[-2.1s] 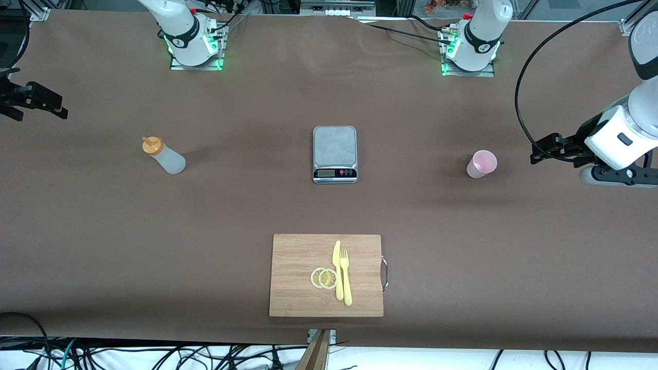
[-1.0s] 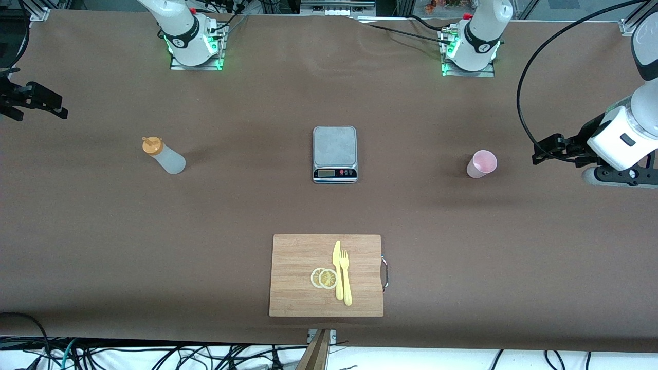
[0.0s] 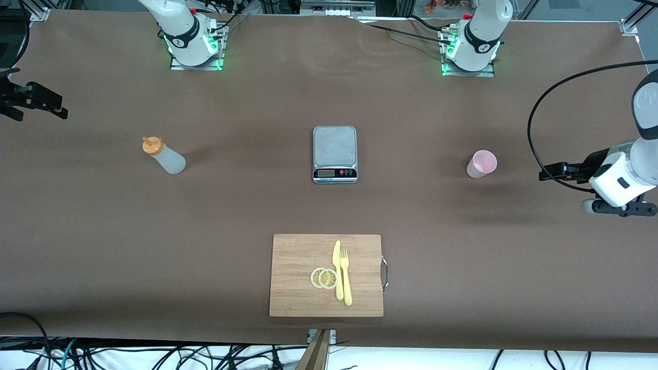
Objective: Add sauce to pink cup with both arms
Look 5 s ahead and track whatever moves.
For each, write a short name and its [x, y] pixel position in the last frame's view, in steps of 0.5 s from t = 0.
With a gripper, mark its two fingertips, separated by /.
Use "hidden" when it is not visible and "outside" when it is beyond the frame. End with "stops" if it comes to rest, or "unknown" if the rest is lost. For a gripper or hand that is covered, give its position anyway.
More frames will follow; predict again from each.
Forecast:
pink cup: [481, 164] [481, 164] [481, 164] [481, 164] [481, 164] [481, 165] [480, 166] [479, 167] [452, 167] [391, 160] [346, 151]
robot's left gripper: [542, 176]/[576, 179] [528, 181]/[561, 184] [507, 174]/[537, 176] [494, 167]/[521, 169] [487, 163]/[514, 164] [485, 163]/[507, 164] [493, 164]/[496, 164] [493, 164]/[494, 164] [467, 169]/[468, 169] [402, 159]/[403, 159] [357, 148]/[358, 148]

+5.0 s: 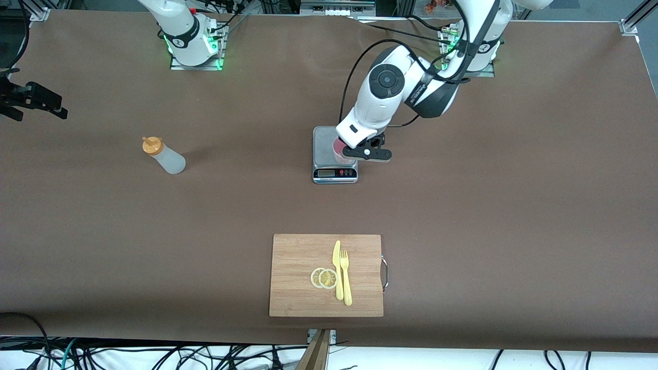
robot's left gripper: [356, 148]/[357, 148] [344, 143]/[345, 143] [343, 143]/[344, 143] [340, 143]/[350, 143] [330, 140]/[357, 139] [347, 142]/[378, 139] [404, 168]/[437, 164] [462, 179]/[496, 176] [508, 176]/[542, 175] [547, 171]/[580, 167] [550, 160]/[584, 155]
robot's right gripper: [22, 117]/[64, 115] [22, 117]/[63, 115] [23, 118]/[64, 116] [26, 117]/[67, 115] [36, 115]/[74, 105] [61, 119]/[85, 97] [90, 136]/[100, 109] [124, 159]/[126, 131] [140, 163]/[140, 135] [152, 167]/[152, 140] [163, 170]/[162, 143]

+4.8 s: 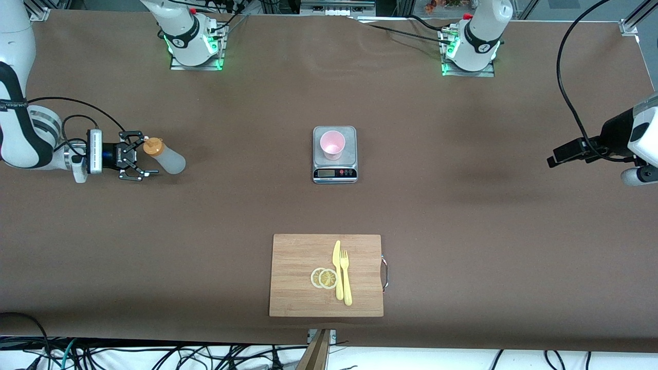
sauce bottle with orange cap: [164, 155] [164, 155] [164, 155] [181, 158] [201, 161] [222, 164] [242, 155] [262, 145] [282, 135] [276, 136] [285, 133]
robot's left gripper: [550, 163]/[583, 159] [545, 159]/[581, 154] [539, 157]/[576, 153] [542, 152]/[580, 149] stops
robot's right gripper: [158, 170]/[158, 143] [168, 167]/[167, 141] [171, 161]/[170, 146] [177, 163]/[177, 151] [195, 166]/[195, 155] [227, 169]/[229, 158] [258, 156]/[261, 145] [280, 143]/[282, 133] [284, 143]/[285, 134] [275, 145]/[275, 135] [285, 143]/[285, 133]

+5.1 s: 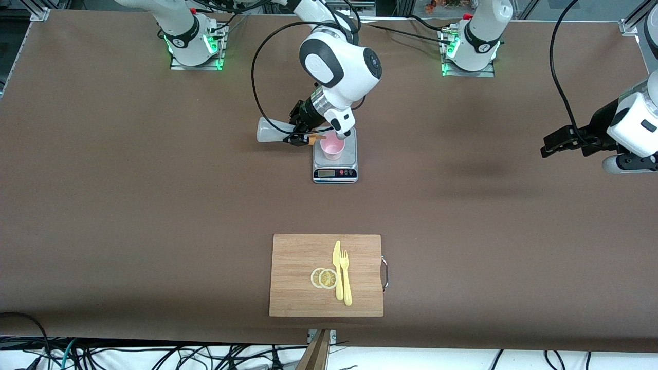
sauce bottle with orange cap: [287, 133] [284, 130] [268, 135] [244, 146] [219, 155] [196, 156] [184, 153] [187, 157] stops
robot's right gripper: [285, 143]/[285, 133] [284, 139]/[285, 129] [273, 145]/[275, 134] [252, 156]/[253, 144] [225, 165]/[223, 153] [202, 160]/[199, 149] [192, 155]/[188, 145] [194, 158]/[191, 149] [197, 160]/[195, 151] [195, 168]/[188, 146] [172, 167]/[165, 142]

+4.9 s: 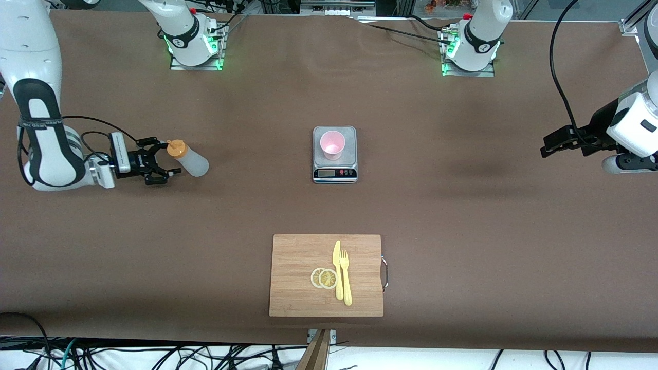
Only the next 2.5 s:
robot's right gripper: [180, 169]/[173, 145] [131, 150]/[125, 122] [102, 136]/[102, 106] [98, 131]/[110, 105] [95, 128]/[120, 112] [92, 127]/[130, 128]

